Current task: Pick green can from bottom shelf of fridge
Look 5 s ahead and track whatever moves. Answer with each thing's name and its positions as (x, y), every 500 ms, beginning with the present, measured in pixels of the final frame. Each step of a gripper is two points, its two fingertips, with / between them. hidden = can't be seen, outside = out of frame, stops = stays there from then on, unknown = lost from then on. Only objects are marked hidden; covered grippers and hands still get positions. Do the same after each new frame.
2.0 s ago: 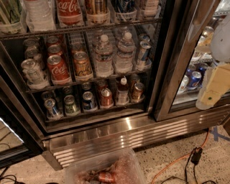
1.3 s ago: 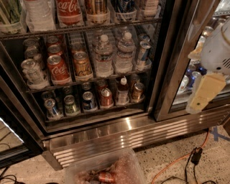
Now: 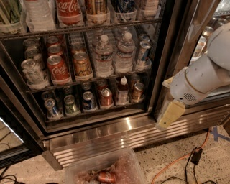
robot gripper: (157, 129)/(162, 84) (140, 136)/(144, 95) (125, 143)/(130, 106) (115, 146)/(121, 111) (111, 146)/(117, 112) (101, 145)/(108, 113) (91, 146)/(102, 113) (86, 145)/(98, 112) (83, 144)/(96, 112) (73, 144)/(88, 112) (64, 145)/(80, 113)

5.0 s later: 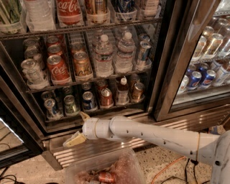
robot gripper: (64, 145)/(80, 113) (61, 144)/(80, 112) (57, 143)/(79, 111) (57, 141)/(80, 110) (56, 138)/(80, 108) (54, 135)/(79, 106) (51, 133)/(77, 103) (51, 131)/(78, 103) (53, 129)/(80, 104) (56, 125)/(83, 103) (57, 121)/(80, 103)

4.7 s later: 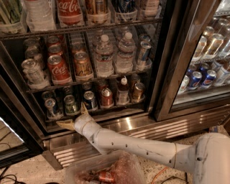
green soda can: (71, 105) (71, 105) (70, 105) (70, 105) (69, 105) (69, 105) (69, 103) (68, 102) (68, 102) (72, 109) (75, 114)
robot gripper: (56, 123)/(82, 102) (58, 120)/(80, 103) (59, 118)/(78, 102) (60, 115)/(77, 102) (63, 111)/(77, 101) (64, 110)/(77, 101) (63, 109)/(77, 100) (62, 108)/(76, 98) (61, 109)/(75, 97) (66, 117)/(78, 104) (68, 121)/(81, 108)

